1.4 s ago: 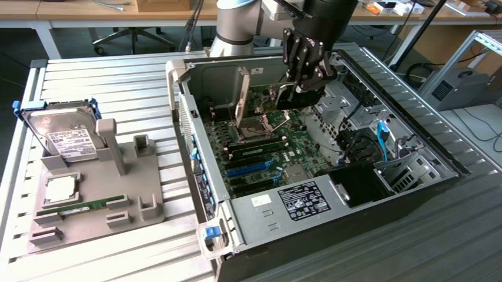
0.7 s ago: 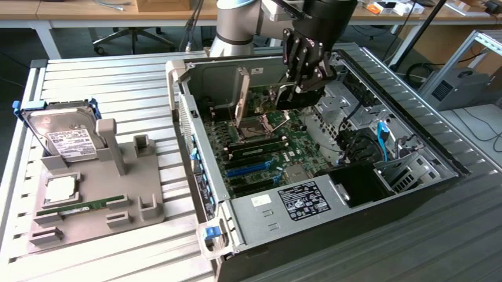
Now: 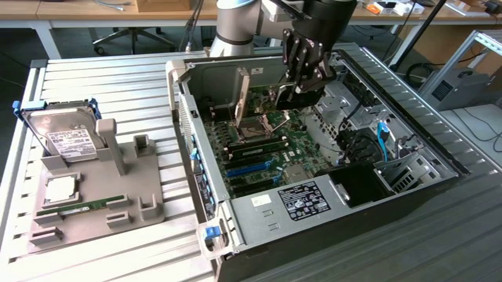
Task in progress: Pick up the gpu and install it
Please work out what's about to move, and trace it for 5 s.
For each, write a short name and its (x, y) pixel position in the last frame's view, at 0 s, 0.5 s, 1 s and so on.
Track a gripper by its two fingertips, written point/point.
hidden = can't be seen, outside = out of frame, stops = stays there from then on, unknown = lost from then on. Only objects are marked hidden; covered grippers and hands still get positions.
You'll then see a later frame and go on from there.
graphics card with metal bracket: (279, 99) (279, 99) (279, 99) (279, 99) (279, 100) (279, 100) (277, 102) (277, 104) (279, 107) (280, 110) (280, 112)
gripper: (288, 90)/(292, 97) (288, 91)/(292, 97) (288, 91)/(291, 98) (287, 91)/(291, 98) (287, 91)/(291, 98) (287, 92)/(291, 99) (286, 94)/(289, 101) (285, 96)/(289, 103) (286, 98)/(290, 105) (289, 102)/(292, 109) (290, 105)/(294, 112)

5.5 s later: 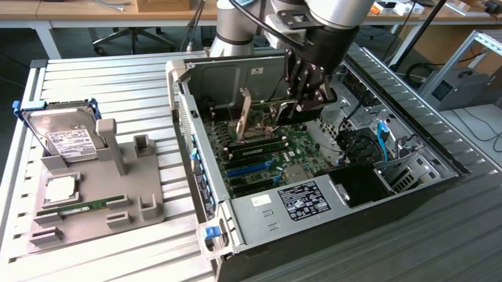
graphics card with metal bracket: (281, 114) (280, 117) (278, 120) (277, 123) (276, 126) (275, 128) (274, 129) (272, 130) (270, 130) stops
gripper: (289, 107)/(292, 114) (287, 110)/(291, 117) (286, 112)/(290, 120) (285, 115)/(288, 122) (284, 117)/(287, 124) (283, 119)/(286, 126) (282, 121)/(285, 128) (281, 122)/(284, 129) (278, 122)/(281, 129) stops

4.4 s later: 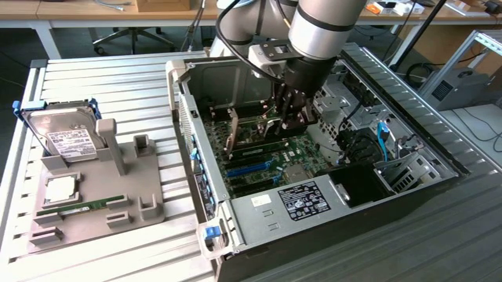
graphics card with metal bracket: (268, 131) (268, 133) (268, 135) (268, 137) (267, 140) (265, 143) (265, 143) (264, 144) (262, 145) (260, 146) (258, 147)
gripper: (276, 122)/(279, 130) (276, 123)/(279, 130) (277, 125)/(280, 132) (276, 126)/(280, 133) (275, 131)/(278, 138) (273, 134)/(277, 141) (273, 135)/(276, 142) (272, 136)/(275, 143) (271, 136)/(274, 143) (268, 138)/(271, 145) (266, 139)/(269, 146)

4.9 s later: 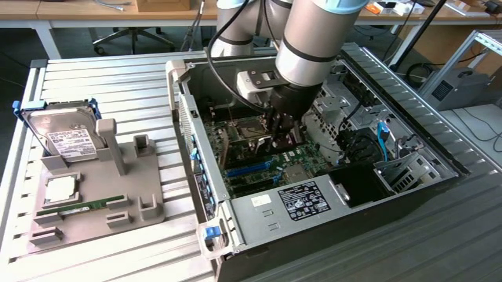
graphics card with metal bracket: (259, 147) (256, 148) (254, 149) (253, 150) (252, 150) (251, 151) stops
gripper: (267, 139)/(270, 146) (264, 140)/(267, 147) (263, 140)/(266, 147) (261, 142)/(264, 149) (260, 142)/(263, 149) stops

